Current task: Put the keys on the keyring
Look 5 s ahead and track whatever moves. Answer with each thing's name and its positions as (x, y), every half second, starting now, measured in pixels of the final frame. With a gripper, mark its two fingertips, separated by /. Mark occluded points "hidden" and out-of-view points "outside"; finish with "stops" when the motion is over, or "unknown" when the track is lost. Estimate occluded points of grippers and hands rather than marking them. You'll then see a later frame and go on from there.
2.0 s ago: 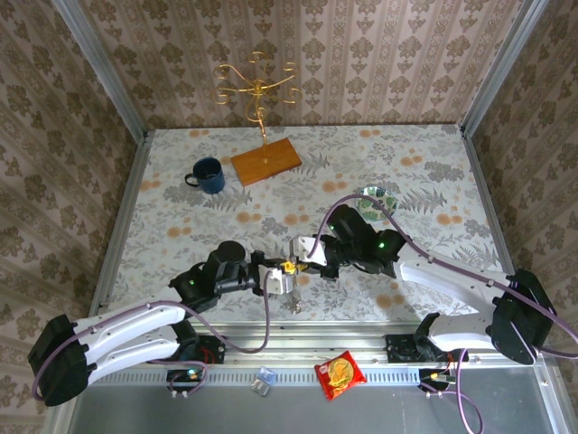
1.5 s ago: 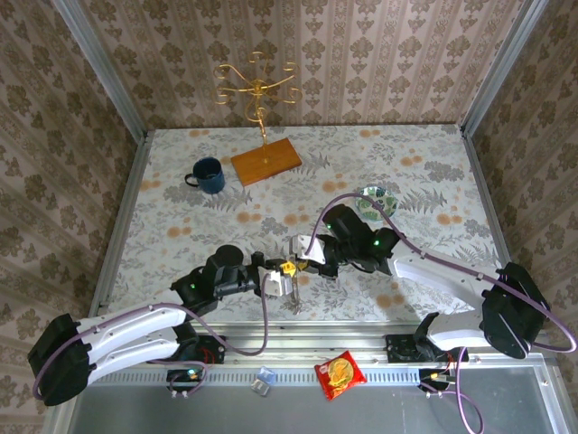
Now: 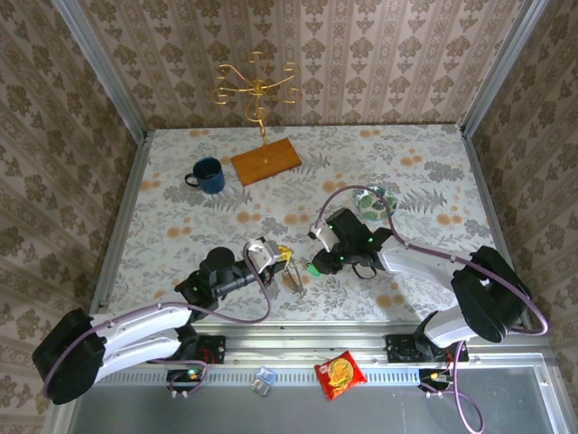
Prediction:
large metal keyring: (294, 276) (296, 276) (295, 273) (294, 274) (292, 270) (290, 263) (292, 269) (292, 268) (291, 270) (291, 270) (295, 271)
robot's left gripper: (290, 252)/(290, 252) (290, 251)/(290, 251) (291, 253)/(291, 254) (291, 253)/(291, 253) (256, 225)/(271, 239) (247, 228)/(258, 228) (268, 242)/(274, 250) (285, 249)/(288, 255) (288, 252)/(289, 256) stops
robot's right gripper: (316, 262)/(322, 257) (302, 252)/(304, 243) (296, 259)/(296, 251) (293, 256)/(293, 255) stops

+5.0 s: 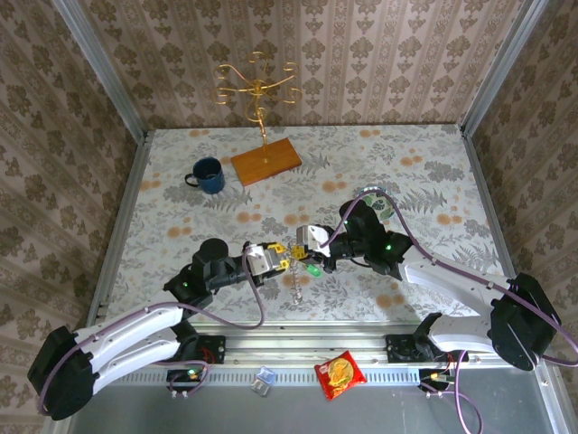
large metal keyring: (295, 271) (297, 273) (293, 270) (293, 271) (296, 267) (301, 259) (314, 249) (327, 241) (333, 241) (339, 241) (341, 241)
robot's left gripper: (287, 250)/(290, 259) (288, 254)/(290, 259) (290, 258)/(290, 259) (290, 259)/(290, 259) (282, 243)/(289, 261) (244, 227)/(262, 242) (259, 240)/(275, 249) (285, 258)/(300, 269) (277, 253)/(291, 258) (288, 261)/(299, 257) (300, 265)/(306, 259)
robot's right gripper: (292, 254)/(292, 254) (294, 257)/(294, 256) (293, 258)/(293, 258) (292, 260)/(292, 257) (293, 256)/(293, 256) (305, 243)/(305, 243) (324, 227)/(324, 226) (343, 220)/(343, 220) (350, 221)/(350, 221) stops

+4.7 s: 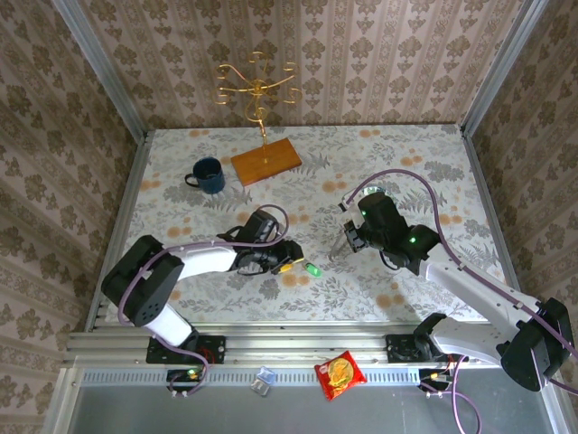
large metal keyring: (341, 241) (341, 241) (341, 242) (341, 242) (341, 242) (328, 246) (312, 250) (299, 255) (296, 259) (294, 263) (294, 267)
key with green tag: (311, 268) (311, 268) (310, 267) (310, 266) (309, 265) (301, 261) (291, 257) (284, 254) (286, 258) stops
robot's left gripper: (293, 264)/(303, 257) (301, 266)/(306, 261) (304, 264)/(306, 262) (305, 264)/(306, 262) (306, 262)/(306, 261) (292, 233)/(293, 233) (280, 241)/(280, 242) (284, 245)/(284, 245) (287, 244)/(287, 244) (286, 251)/(286, 251) (285, 252)/(285, 252)
robot's right gripper: (350, 222)/(350, 222) (349, 223)/(350, 222) (349, 223)/(350, 222) (349, 223)/(350, 222) (348, 223)/(349, 223) (339, 225)/(339, 225) (313, 237)/(313, 237) (301, 237)/(301, 237) (299, 245)/(299, 245) (294, 249)/(294, 249) (291, 253)/(291, 253)

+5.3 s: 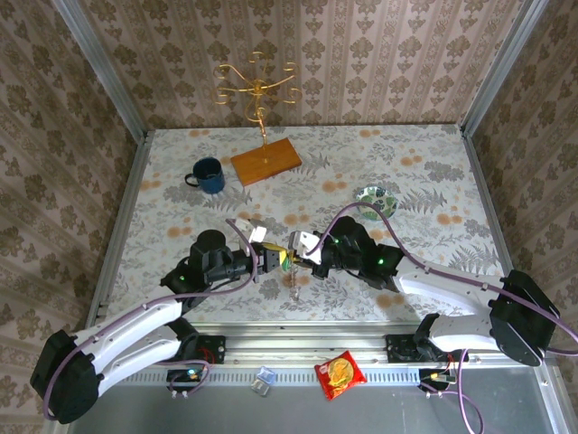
key with green tag: (286, 262) (286, 262) (286, 261) (287, 260) (287, 260) (286, 260) (282, 259) (277, 258) (264, 261) (256, 266) (254, 268)
robot's left gripper: (286, 251)/(286, 251) (284, 253)/(284, 253) (284, 256)/(284, 256) (286, 253)/(286, 253) (286, 252)/(286, 252) (284, 251)/(284, 252) (283, 252)/(283, 252) (280, 251)/(280, 251) (254, 249)/(254, 249) (252, 264)/(252, 264) (246, 255)/(246, 256)
robot's right gripper: (291, 255)/(291, 255) (291, 252)/(291, 252) (291, 252)/(291, 252) (290, 253)/(290, 253) (291, 254)/(291, 254) (291, 254)/(291, 253) (290, 253)/(290, 253) (289, 252)/(289, 252) (289, 252)/(289, 251) (282, 243)/(283, 243) (284, 229)/(284, 229)

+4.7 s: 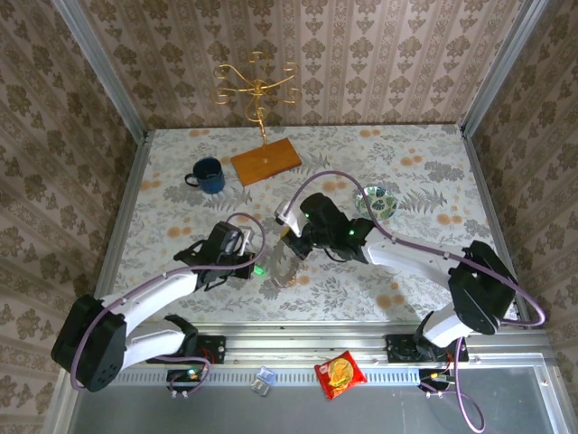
large metal keyring: (284, 262) (286, 262) (288, 261) (290, 260) (290, 260) (291, 261) (292, 261) (291, 260) (289, 257) (288, 255) (296, 259)
key with green tag: (256, 269) (252, 268) (247, 267) (243, 266) stops
key with black tag: hidden hidden hidden (295, 255) hidden hidden hidden hidden hidden (288, 262) (291, 266)
robot's left gripper: (251, 262)/(251, 262) (242, 253)/(242, 253) (241, 258)/(241, 258) (241, 257)/(241, 257) (238, 256)/(238, 256) (230, 259)/(230, 259) (229, 261)/(229, 261) (226, 262)/(231, 261) (220, 245)/(237, 244) (241, 214)/(254, 221) (259, 211)/(267, 221)
robot's right gripper: (284, 235)/(284, 235) (284, 230)/(285, 230) (285, 230)/(286, 229) (288, 232)/(300, 226) (287, 277)/(302, 272) (274, 278)/(284, 274) (280, 281)/(285, 279) (282, 281)/(282, 281) (289, 274)/(289, 274) (300, 255)/(300, 255) (304, 252)/(304, 252)

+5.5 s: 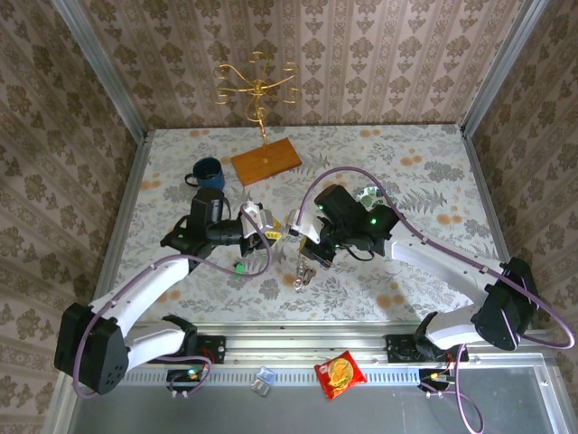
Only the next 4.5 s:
robot's left gripper: (280, 227)/(282, 234) (293, 246)/(292, 252) (295, 250)/(295, 258) (297, 252)/(297, 253) stops
robot's right gripper: (301, 249)/(302, 249) (301, 251)/(301, 250) (298, 250)/(298, 250) (297, 250)/(297, 250) (310, 253)/(317, 238) (308, 266)/(311, 251) (305, 269)/(306, 257) (308, 274)/(308, 265) (307, 260)/(308, 249) (302, 257)/(302, 250)

